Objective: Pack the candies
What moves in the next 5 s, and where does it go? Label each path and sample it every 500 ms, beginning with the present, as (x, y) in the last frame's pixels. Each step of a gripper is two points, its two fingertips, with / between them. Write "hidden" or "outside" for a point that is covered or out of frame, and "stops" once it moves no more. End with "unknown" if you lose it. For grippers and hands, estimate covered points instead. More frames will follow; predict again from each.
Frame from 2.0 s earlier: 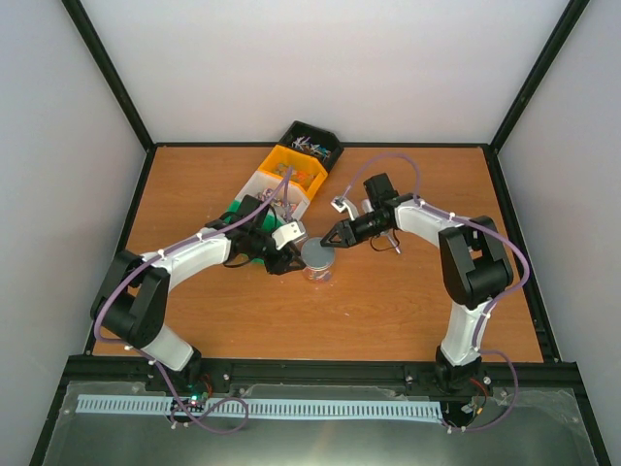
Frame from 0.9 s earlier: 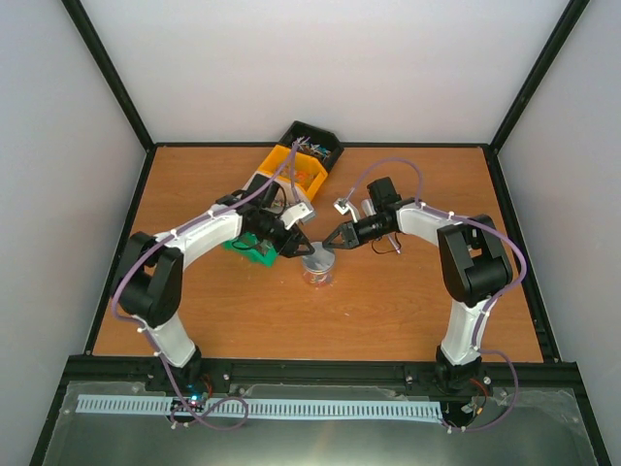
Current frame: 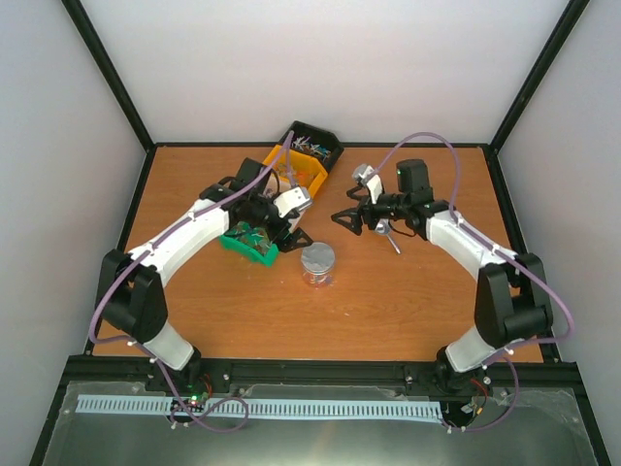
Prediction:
clear candy jar: (317, 267) (317, 267) (317, 267) (312, 270) (311, 268) (309, 270) (309, 270) (305, 269) stops
silver jar lid: (317, 256) (317, 256) (317, 256) (312, 260) (311, 257) (308, 259) (309, 259) (305, 259) (303, 259) stops
robot's left gripper: (299, 217)/(312, 244) (297, 209)/(313, 232) (296, 214)/(311, 238) (290, 221)/(304, 247) (289, 234)/(298, 258) (292, 253)/(298, 278) (309, 263)/(311, 284) (300, 245)/(305, 267) (298, 246)/(303, 268) (295, 249)/(301, 270) (295, 252)/(300, 272)
robot's right gripper: (332, 218)/(347, 195) (335, 254)/(347, 229) (325, 284)/(335, 256) (316, 295)/(325, 266) (310, 288)/(320, 260) (308, 287)/(316, 263) (308, 290)/(316, 264) (300, 289)/(309, 259) (298, 290)/(306, 259) (294, 286)/(303, 256) (294, 284)/(302, 257)

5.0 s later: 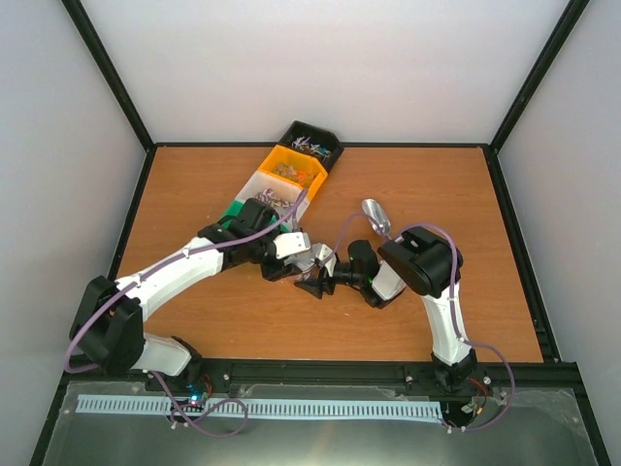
robot's left gripper: (296, 252)/(300, 272) (306, 256)/(308, 272) (304, 257)/(306, 273) (301, 260)/(302, 275) (295, 260)/(297, 274) (275, 252)/(278, 266) (291, 263)/(292, 283) (308, 255)/(309, 274) (308, 259)/(309, 274) (300, 261)/(300, 273) (275, 249)/(278, 262)

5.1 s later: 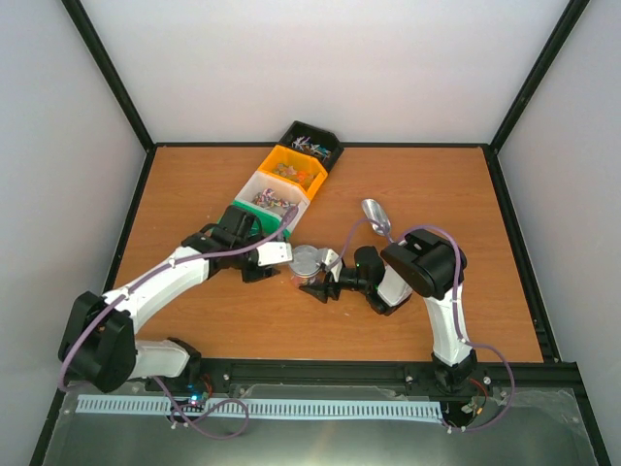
robot's left gripper: (277, 255)/(279, 273) (307, 262)/(308, 282) (308, 261)/(309, 271) (303, 263)/(304, 271) (286, 256)/(291, 277) (290, 245)/(305, 277) (300, 242)/(315, 270) stops

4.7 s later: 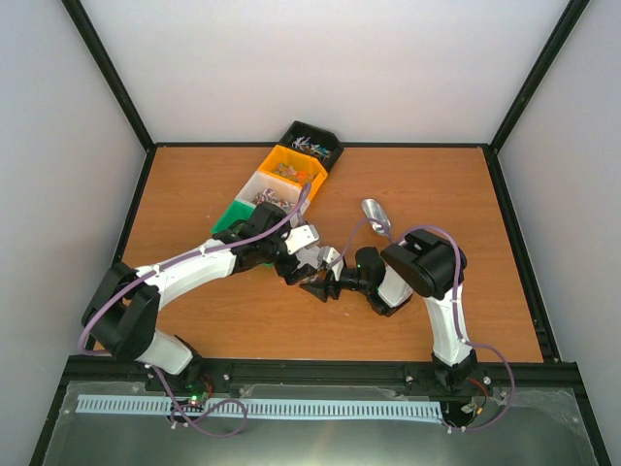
clear candy jar: (307, 269) (307, 271) (307, 275) (309, 277) (310, 275) (310, 275) (313, 276) (312, 279) (310, 281) stops
silver jar lid: (307, 258) (307, 260) (307, 266) (308, 267) (309, 263) (309, 264) (313, 264) (312, 267) (310, 270) (310, 271) (307, 274)
robot's left gripper: (302, 242)/(316, 272) (303, 245)/(315, 272) (306, 254)/(309, 284) (306, 252)/(311, 283) (302, 245)/(313, 274) (304, 251)/(309, 281) (305, 255)/(306, 285) (303, 254)/(309, 280) (302, 256)/(311, 288) (307, 258)/(315, 288) (305, 263)/(309, 292)
robot's right gripper: (300, 285)/(309, 261) (300, 286)/(309, 262) (302, 295)/(309, 270) (305, 297)/(314, 267) (299, 287)/(314, 260) (302, 288)/(311, 266) (304, 296)/(314, 267) (301, 291)/(314, 264) (300, 297)/(310, 269) stops

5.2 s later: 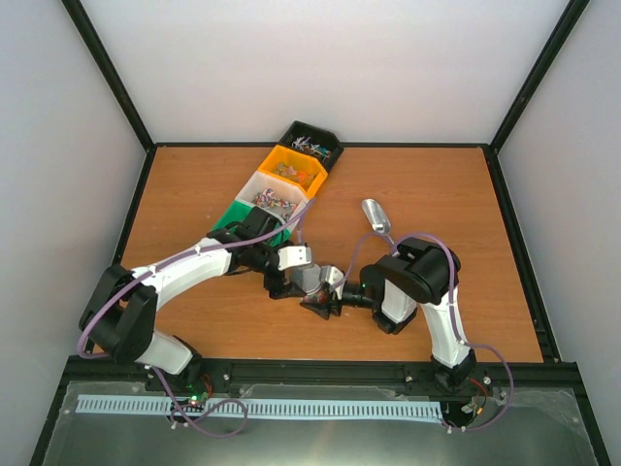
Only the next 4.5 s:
clear candy jar: (310, 286) (319, 283) (330, 274) (324, 272) (315, 268) (307, 264) stops
silver jar lid: (306, 278) (315, 273) (323, 266) (313, 265) (305, 262) (303, 256) (306, 253) stops
robot's left gripper: (304, 266)/(305, 296) (311, 257)/(313, 287) (319, 251)/(320, 280) (307, 250)/(310, 280) (297, 245)/(300, 275) (295, 238)/(300, 267) (300, 232)/(306, 265) (296, 209)/(309, 240) (247, 151)/(270, 167) (202, 172)/(228, 174)
robot's right gripper: (300, 304)/(307, 275) (306, 299)/(317, 266) (318, 289)/(332, 258) (314, 287)/(326, 254) (313, 286)/(324, 254) (313, 290)/(324, 257) (313, 288)/(325, 256) (320, 261)/(334, 229) (328, 199)/(347, 171) (384, 182)/(407, 172)

